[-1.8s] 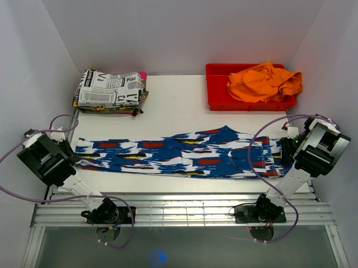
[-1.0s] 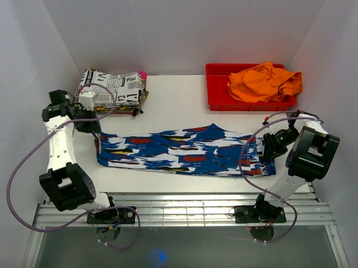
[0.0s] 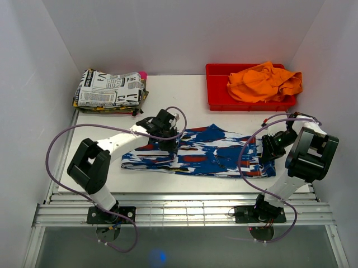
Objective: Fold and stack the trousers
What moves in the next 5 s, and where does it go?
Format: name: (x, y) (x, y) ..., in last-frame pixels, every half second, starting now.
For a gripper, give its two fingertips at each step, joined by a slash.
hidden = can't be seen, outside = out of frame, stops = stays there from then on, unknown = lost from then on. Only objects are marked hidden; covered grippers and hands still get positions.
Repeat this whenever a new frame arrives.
robot's left gripper: (176, 152)/(176, 152) (181, 153)/(181, 153) (183, 146)/(183, 146) (179, 153)/(191, 154) (148, 129)/(162, 130) (118, 146)/(133, 145) (125, 153)/(137, 151) (130, 152)/(130, 152) (122, 153)/(125, 150) (122, 131)/(126, 131) (132, 163)/(135, 160)
robot's right gripper: (261, 162)/(263, 162) (260, 163)/(263, 163) (260, 163)/(263, 163) (260, 163)/(263, 163) (261, 139)/(267, 138) (238, 156)/(241, 154) (242, 157)/(245, 156) (245, 160)/(248, 159) (243, 157)/(247, 156) (239, 147)/(242, 145) (257, 163)/(262, 163)

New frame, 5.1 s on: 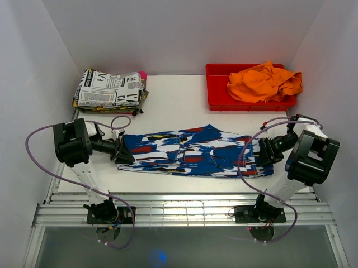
robot's left gripper: (132, 163)/(135, 160) (117, 146)/(123, 144) (102, 136)/(113, 133) (103, 140)/(113, 137) (103, 143)/(114, 139) (103, 145)/(114, 142) (103, 146)/(114, 142) (102, 146)/(113, 143) (102, 146)/(113, 143) (117, 145)/(121, 143) (129, 154)/(131, 152)
robot's right gripper: (257, 166)/(261, 166) (247, 145)/(251, 144) (191, 135)/(194, 134) (176, 148)/(185, 145) (176, 150)/(185, 149) (174, 152)/(179, 152) (171, 149)/(177, 149) (173, 151)/(174, 151) (177, 151)/(177, 151) (181, 155)/(182, 155) (182, 155)/(182, 155)

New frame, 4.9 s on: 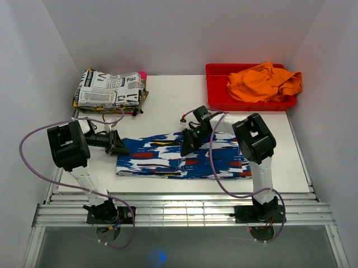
blue patterned trousers: (192, 156) (191, 152) (191, 152) (191, 152) (191, 152) (192, 151) (192, 151) (192, 151) (188, 149) (169, 144) (175, 144)
robot's left gripper: (128, 153)/(130, 151) (122, 140)/(125, 137) (126, 167)/(128, 165) (119, 142)/(122, 140) (127, 140)/(129, 137) (109, 130)/(113, 126) (110, 157)/(116, 153) (121, 153)/(124, 150) (119, 144)/(119, 144) (106, 120)/(106, 120) (134, 118)/(134, 118)
robot's right gripper: (182, 155)/(182, 155) (181, 152)/(182, 152) (181, 152)/(182, 152) (181, 152)/(182, 152) (180, 152)/(183, 152) (187, 147)/(196, 142) (221, 124)/(233, 117) (255, 138)/(272, 132) (264, 155)/(278, 156) (251, 149)/(261, 154) (229, 153)/(235, 157)

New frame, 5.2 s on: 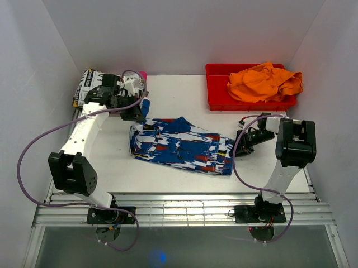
blue patterned trousers: (179, 145) (184, 147) (190, 148) (193, 148) (193, 148) (194, 148) (195, 149) (195, 149) (195, 149) (196, 149) (199, 149)
robot's left gripper: (145, 120)/(145, 120) (180, 134)/(180, 134) (211, 145)/(211, 145) (218, 152)/(218, 152) (223, 152)/(223, 152) (226, 156)/(226, 156) (229, 160)/(230, 160) (221, 156)/(234, 158) (179, 126)/(185, 124) (169, 162)/(172, 159) (170, 145)/(173, 143)
robot's right gripper: (229, 155)/(231, 156) (229, 156)/(229, 156) (228, 156)/(228, 156) (228, 156)/(228, 156) (228, 156)/(228, 156) (228, 156)/(228, 156) (227, 156)/(227, 156) (240, 144)/(245, 146) (219, 137)/(225, 136) (215, 169)/(219, 170) (220, 150)/(225, 147)

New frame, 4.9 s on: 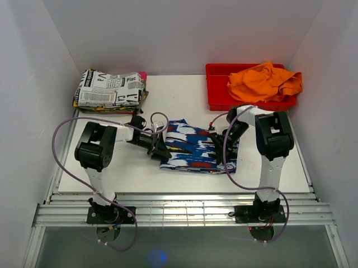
blue patterned trousers: (199, 149) (201, 147) (202, 145) (202, 144) (202, 144) (202, 144) (200, 144) (197, 142) (188, 129) (163, 95) (131, 67)
robot's left gripper: (169, 160)/(172, 156) (175, 126)/(178, 124) (170, 126)/(176, 124) (150, 124)/(162, 124) (151, 147)/(163, 142) (164, 157)/(176, 150) (166, 163)/(177, 156) (169, 159)/(169, 159) (161, 133)/(161, 133) (133, 89)/(133, 89) (88, 77)/(88, 77)
robot's right gripper: (217, 164)/(223, 164) (219, 135)/(224, 134) (225, 131)/(229, 133) (237, 145)/(250, 148) (232, 156)/(244, 163) (227, 155)/(239, 163) (227, 160)/(232, 163) (226, 158)/(230, 160) (214, 135)/(218, 135) (188, 85)/(192, 84) (147, 82)/(151, 80)

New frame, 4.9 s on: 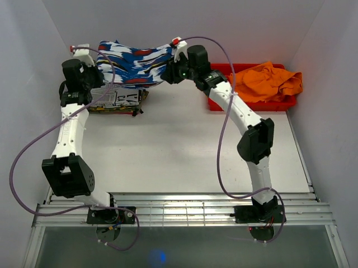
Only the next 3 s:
blue patterned trousers: (134, 65) (118, 74) (108, 81) (110, 83) stops
robot's left gripper: (101, 74)/(101, 74) (71, 77)/(71, 77) (80, 93)/(80, 93) (73, 94)/(80, 91) (59, 91)/(74, 85) (65, 96)/(82, 93) (131, 126)/(145, 130)
robot's right gripper: (162, 76)/(166, 74) (132, 84)/(136, 81) (133, 95)/(136, 92) (132, 94)/(143, 87) (152, 58)/(168, 50) (209, 71)/(225, 64) (256, 132)/(272, 130)

